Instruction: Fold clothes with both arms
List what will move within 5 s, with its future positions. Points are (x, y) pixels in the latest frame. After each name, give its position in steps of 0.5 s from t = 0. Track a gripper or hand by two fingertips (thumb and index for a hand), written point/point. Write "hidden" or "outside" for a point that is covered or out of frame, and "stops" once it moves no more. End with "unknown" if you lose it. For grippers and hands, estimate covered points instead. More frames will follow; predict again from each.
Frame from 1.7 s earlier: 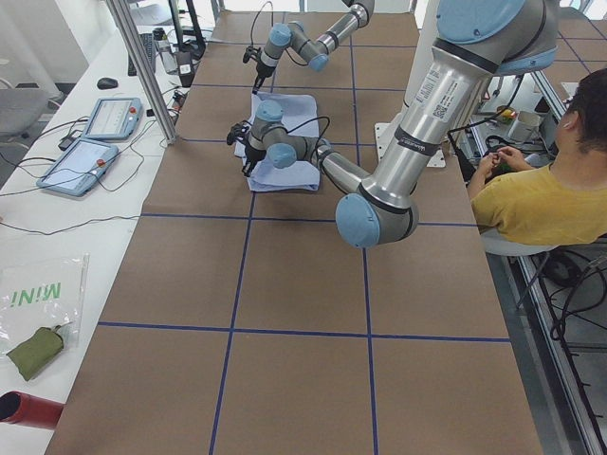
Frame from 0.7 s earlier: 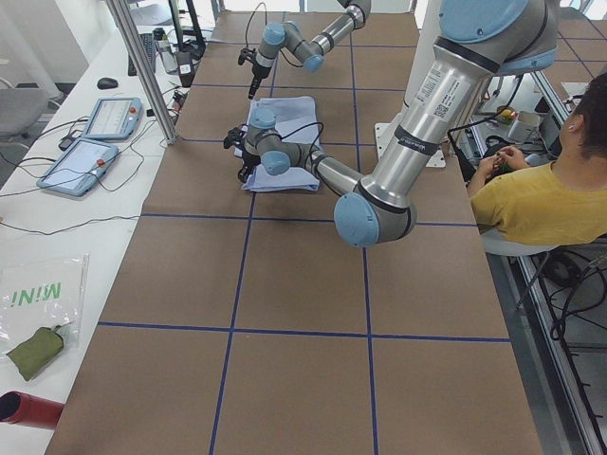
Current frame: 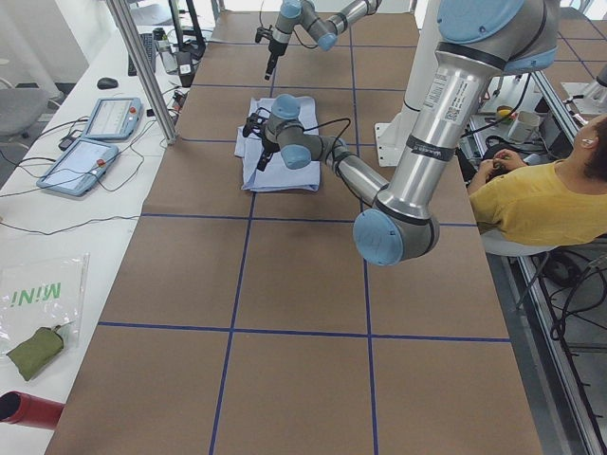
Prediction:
light blue shirt: (280, 144) (280, 144) (280, 144) (280, 145) (280, 147) (280, 149) (271, 159) (261, 168) (254, 175) stops
robot's left gripper: (264, 170)/(274, 151) (300, 178)/(303, 159) (310, 186)/(311, 170) (313, 190)/(314, 176) (315, 183)/(315, 182) (303, 193)/(303, 193) (254, 218)/(254, 218) (202, 216)/(202, 216) (198, 205)/(204, 198) (206, 206)/(219, 190) (207, 205)/(220, 189)
robot's right gripper: (268, 79)/(271, 69) (273, 74)/(276, 65) (273, 74)/(276, 65) (273, 75)/(275, 65) (273, 76)/(276, 66) (274, 77)/(277, 67) (274, 80)/(277, 70) (276, 88)/(279, 79) (277, 94)/(282, 86) (291, 112)/(300, 104) (300, 135)/(312, 127)

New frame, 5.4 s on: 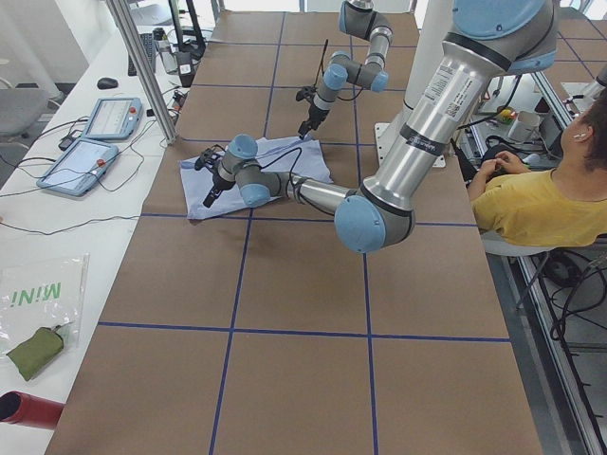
light blue shirt: (254, 176) (254, 176) (255, 176) (255, 176) (256, 175) (261, 170) (267, 165) stops
robot's left gripper: (207, 206)/(220, 190) (208, 208)/(221, 191) (210, 209)/(222, 193) (211, 209)/(224, 193) (215, 200)/(226, 183) (269, 166)/(274, 146) (328, 155)/(326, 134) (345, 160)/(341, 144) (343, 162)/(340, 152) (341, 161)/(337, 152) (338, 160)/(335, 151)
robot's right gripper: (304, 144)/(316, 135) (309, 146)/(317, 140) (312, 146)/(316, 143) (312, 141)/(312, 140) (310, 135)/(310, 135) (314, 120)/(314, 120) stops

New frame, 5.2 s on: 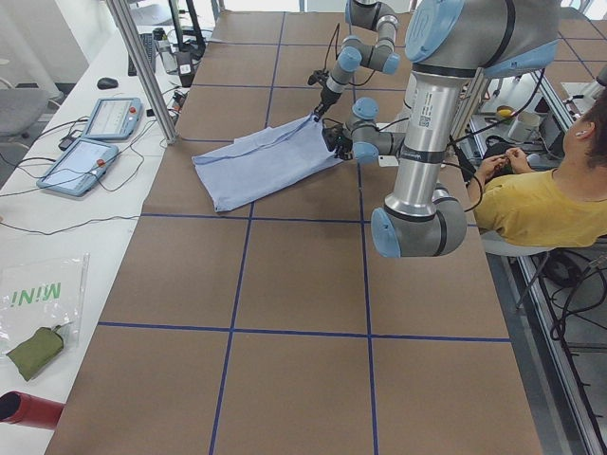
light blue shirt: (270, 162) (279, 157) (287, 152) (295, 148) (303, 147) (297, 149) (288, 151) (282, 153) (277, 153) (272, 154) (268, 155)
robot's left gripper: (338, 159)/(335, 152) (338, 149)/(338, 149) (344, 130)/(344, 130) (356, 115)/(356, 115) (352, 116)/(352, 116) (322, 124)/(322, 124) (294, 131)/(294, 130) (271, 137)/(271, 137) (254, 147)/(254, 147) (241, 160)/(241, 160) (231, 163)/(231, 162)
robot's right gripper: (316, 121)/(316, 121) (317, 119)/(317, 118) (341, 99)/(342, 98) (362, 89)/(362, 89) (354, 87)/(354, 86) (326, 92)/(327, 91) (300, 101)/(300, 101) (279, 109)/(280, 108) (265, 118)/(265, 117) (260, 123)/(260, 122) (255, 123)/(255, 123)

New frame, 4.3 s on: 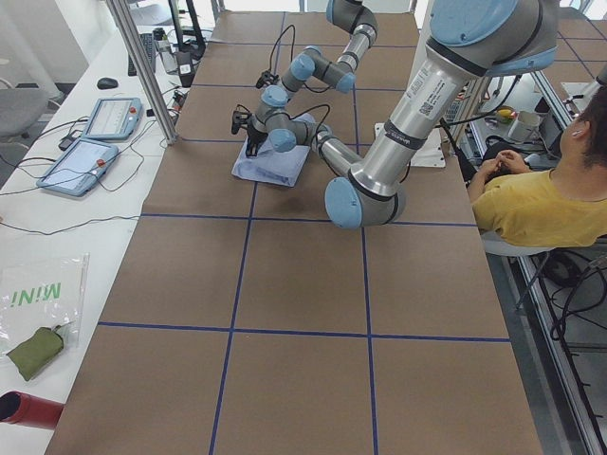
hand on the left: (498, 166)/(502, 159) (497, 164)/(501, 158) (495, 162)/(500, 157) (498, 163)/(503, 157) (496, 161)/(501, 154) (496, 160)/(499, 151) (496, 159)/(498, 149) (495, 158)/(497, 146) stops
robot's left gripper: (247, 155)/(247, 155) (234, 162)/(234, 162) (226, 163)/(228, 159) (226, 171)/(236, 153) (225, 174)/(235, 156) (225, 176)/(235, 157) (226, 176)/(236, 157) (239, 171)/(248, 152) (259, 179)/(267, 160) (274, 182)/(279, 165) (279, 174)/(281, 169)
robot's right gripper: (261, 121)/(262, 121) (257, 123)/(258, 123) (249, 124)/(253, 119) (250, 129)/(259, 118) (251, 141)/(260, 128) (242, 141)/(250, 126) (227, 128)/(235, 113) (230, 123)/(237, 109) (236, 111)/(242, 99) (238, 104)/(244, 93) (238, 103)/(244, 91)

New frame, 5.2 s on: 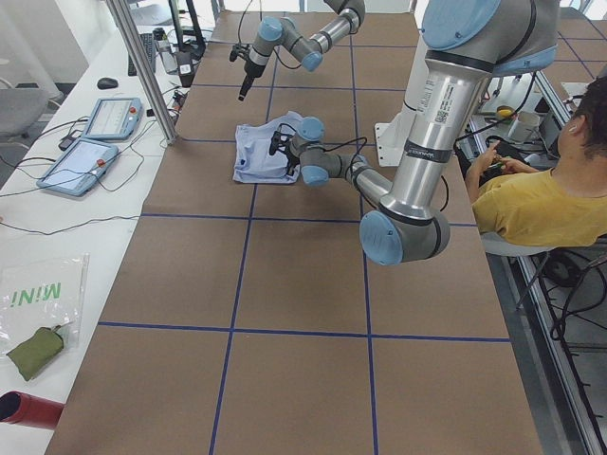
hand on the left: (494, 155)/(499, 141) (494, 155)/(499, 141) (494, 155)/(500, 141) (494, 156)/(499, 141) (494, 157)/(495, 146) (496, 160)/(498, 150) (498, 163)/(501, 154) stops
robot's left gripper: (289, 169)/(289, 169) (302, 169)/(303, 166) (298, 172)/(304, 155) (294, 173)/(302, 153) (294, 173)/(301, 153) (294, 173)/(301, 153) (294, 174)/(301, 153) (290, 182)/(299, 162) (269, 220)/(287, 202) (262, 271)/(283, 250) (269, 312)/(286, 285)
robot's right gripper: (241, 101)/(246, 89) (254, 94)/(259, 83) (283, 102)/(288, 91) (293, 118)/(296, 109) (292, 124)/(293, 124) (293, 129)/(293, 129) (287, 124)/(288, 120) (276, 96)/(280, 84) (276, 55)/(274, 43) (298, 12)/(293, 2) (323, 8)/outside

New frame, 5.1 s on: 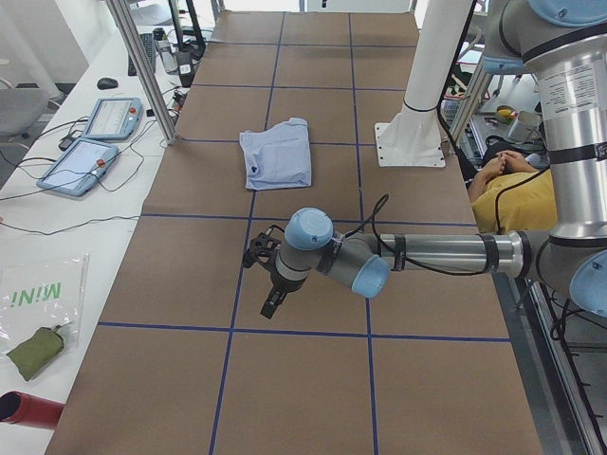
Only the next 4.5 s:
robot's left gripper: (270, 317)/(287, 289) (291, 331)/(303, 300) (299, 338)/(310, 305) (283, 334)/(295, 299) (283, 338)/(296, 304) (284, 340)/(297, 305) (285, 342)/(298, 307) (286, 342)/(298, 308) (288, 348)/(299, 313) (288, 349)/(299, 313)

